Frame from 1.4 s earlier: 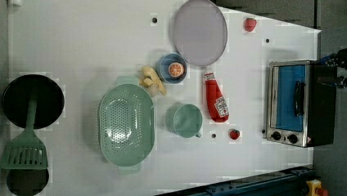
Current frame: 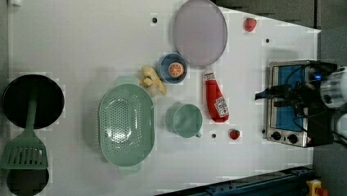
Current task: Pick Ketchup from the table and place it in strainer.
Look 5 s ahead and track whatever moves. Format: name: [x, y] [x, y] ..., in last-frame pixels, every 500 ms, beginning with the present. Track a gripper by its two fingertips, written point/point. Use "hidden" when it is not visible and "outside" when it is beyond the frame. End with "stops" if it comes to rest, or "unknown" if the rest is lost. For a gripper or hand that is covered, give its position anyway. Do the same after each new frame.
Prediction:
red ketchup bottle: [216, 98] [216, 98] [216, 98] [215, 98] [217, 96] [222, 96] [250, 92] [279, 88] [220, 103] [172, 116] [145, 120]
robot gripper: [255, 97]/[274, 104] [241, 101]/[261, 102] [227, 104]/[245, 105] [212, 108]/[228, 108] [206, 110]/[220, 110] [210, 110]/[224, 110] [235, 109]/[251, 110] [259, 107]/[279, 110] [202, 124]/[221, 124] [153, 136]/[171, 137] [130, 139]/[149, 140]

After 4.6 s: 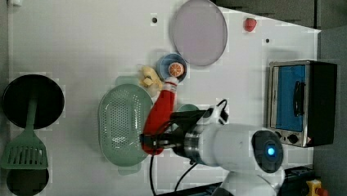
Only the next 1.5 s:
red ketchup bottle: [159, 119] [140, 120] [127, 122] [126, 125]
robot gripper: [140, 140]/[158, 140] [127, 139]/[145, 139] [125, 133]/[145, 134] [136, 126]/[156, 127]

